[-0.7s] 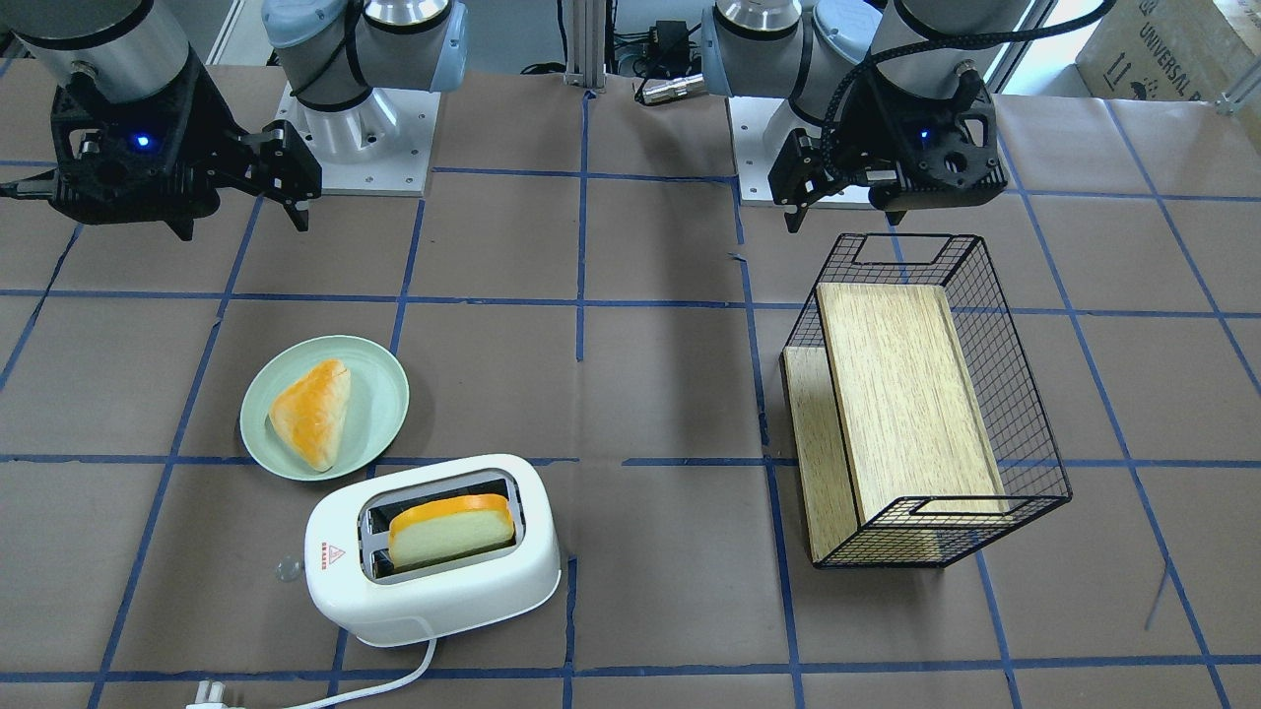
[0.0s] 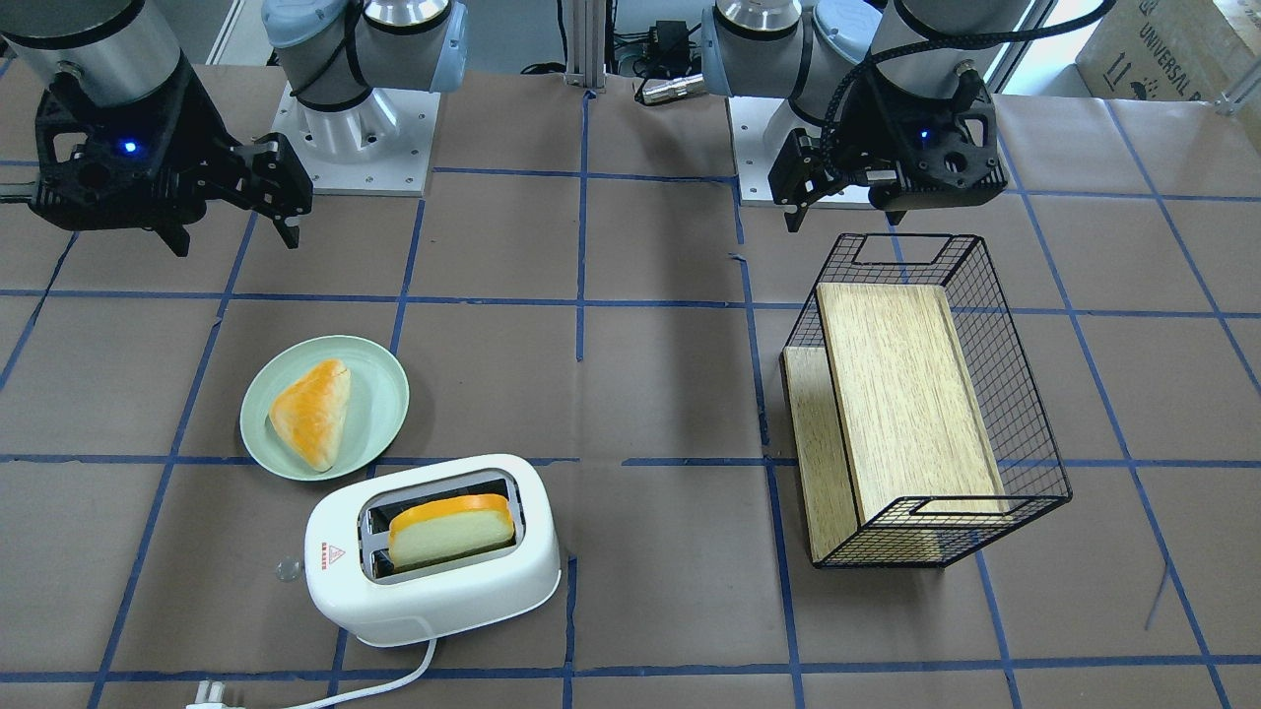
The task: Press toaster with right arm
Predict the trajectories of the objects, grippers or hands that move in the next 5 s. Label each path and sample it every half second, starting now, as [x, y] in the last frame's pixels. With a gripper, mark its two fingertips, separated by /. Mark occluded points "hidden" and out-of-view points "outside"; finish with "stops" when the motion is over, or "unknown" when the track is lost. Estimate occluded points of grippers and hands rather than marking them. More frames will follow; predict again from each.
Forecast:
left gripper: [292, 246]/[181, 254] [255, 322]/[184, 323] [219, 398]/[188, 392] [211, 470]/[203, 460] [231, 515]/[228, 505] [253, 527]/[250, 517] [274, 540]/[273, 530] [289, 551]/[289, 541] [294, 561]/[294, 551] [300, 569]/[300, 560] [293, 575]/[293, 565]

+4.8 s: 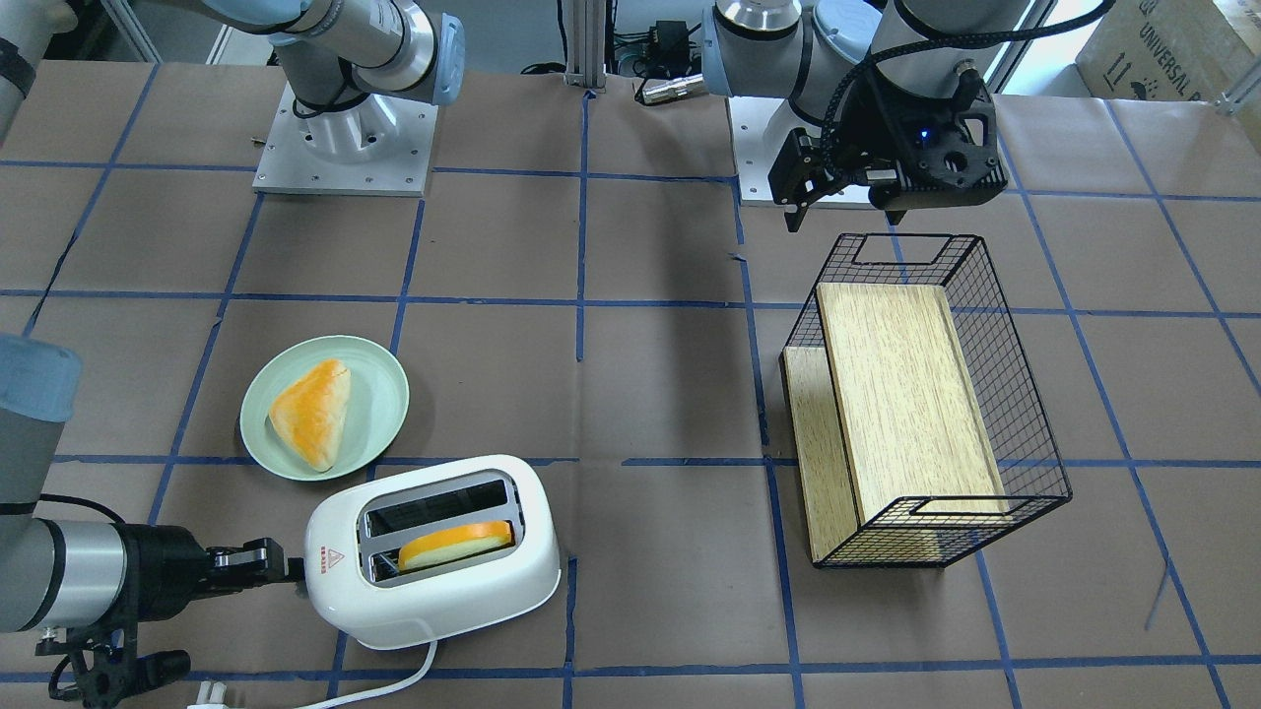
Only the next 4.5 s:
left gripper: [303, 573]/[303, 563] [271, 580]/[271, 569] [238, 587]/[238, 574] [228, 565]/[217, 573] [234, 504]/[200, 527] [252, 395]/[181, 417] [271, 286]/[162, 307] [279, 244]/[159, 263] [282, 241]/[163, 258] [284, 238]/[167, 254]

